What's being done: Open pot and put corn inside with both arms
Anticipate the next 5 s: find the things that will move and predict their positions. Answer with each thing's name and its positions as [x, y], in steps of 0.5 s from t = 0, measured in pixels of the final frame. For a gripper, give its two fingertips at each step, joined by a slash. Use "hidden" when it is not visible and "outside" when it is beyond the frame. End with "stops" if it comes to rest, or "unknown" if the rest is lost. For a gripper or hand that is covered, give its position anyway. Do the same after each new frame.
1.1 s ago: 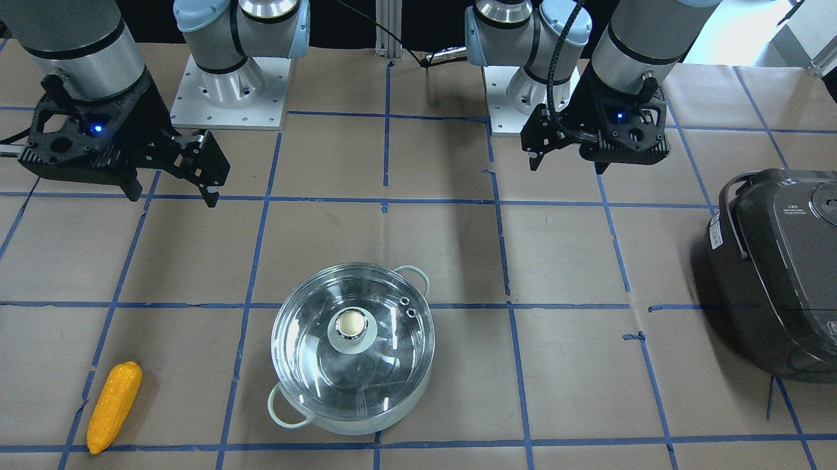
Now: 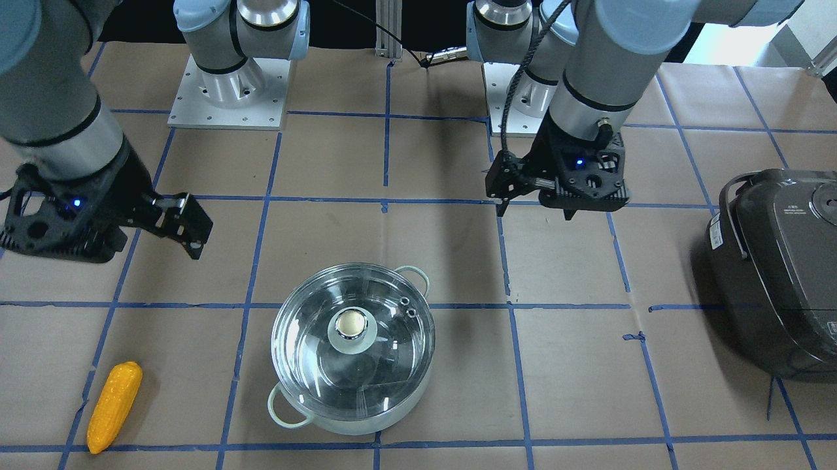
glass pot lid: [352, 339] [352, 339] [350, 340] [344, 340] [382, 339] [484, 335] [587, 331] [598, 365] [598, 383] [594, 388] [592, 389]
yellow corn cob: [114, 406] [114, 406] [113, 406] [111, 408] [141, 402] [216, 386] [292, 369] [328, 356] [345, 351] stops
robot's left gripper: [561, 216]/[500, 213] [475, 259]/[410, 252] [394, 308]/[331, 304] [367, 330]/[311, 327] [357, 320]/[324, 318] [468, 303]/[432, 299] [611, 321]/[579, 318] [621, 357]/[592, 354] [614, 379]/[586, 377] [626, 381]/[584, 378] [639, 322]/[581, 318]
robot's right gripper: [197, 255]/[128, 248] [140, 369]/[77, 363] [133, 401]/[77, 400] [142, 399]/[104, 399] [111, 397]/[86, 397] [97, 329]/[65, 331] [292, 349]/[261, 353] [352, 341]/[325, 345] [358, 335]/[334, 338] [362, 343]/[339, 346] [366, 345]/[335, 350]

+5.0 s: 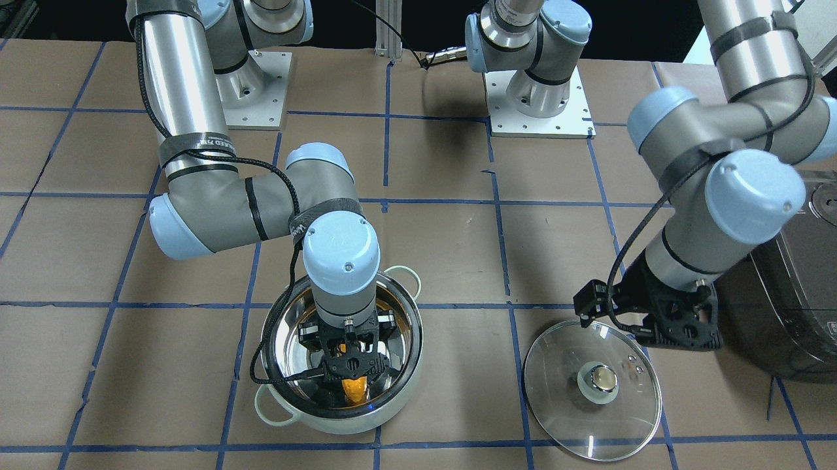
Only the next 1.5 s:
robot's left gripper: [640, 329]/[583, 325] [613, 236]/[547, 227] [598, 223]/[532, 211] [590, 222]/[525, 209]
robot's right gripper: [365, 346]/[337, 350] [367, 316]/[307, 324] [300, 209]/[229, 212] [256, 173]/[187, 173]

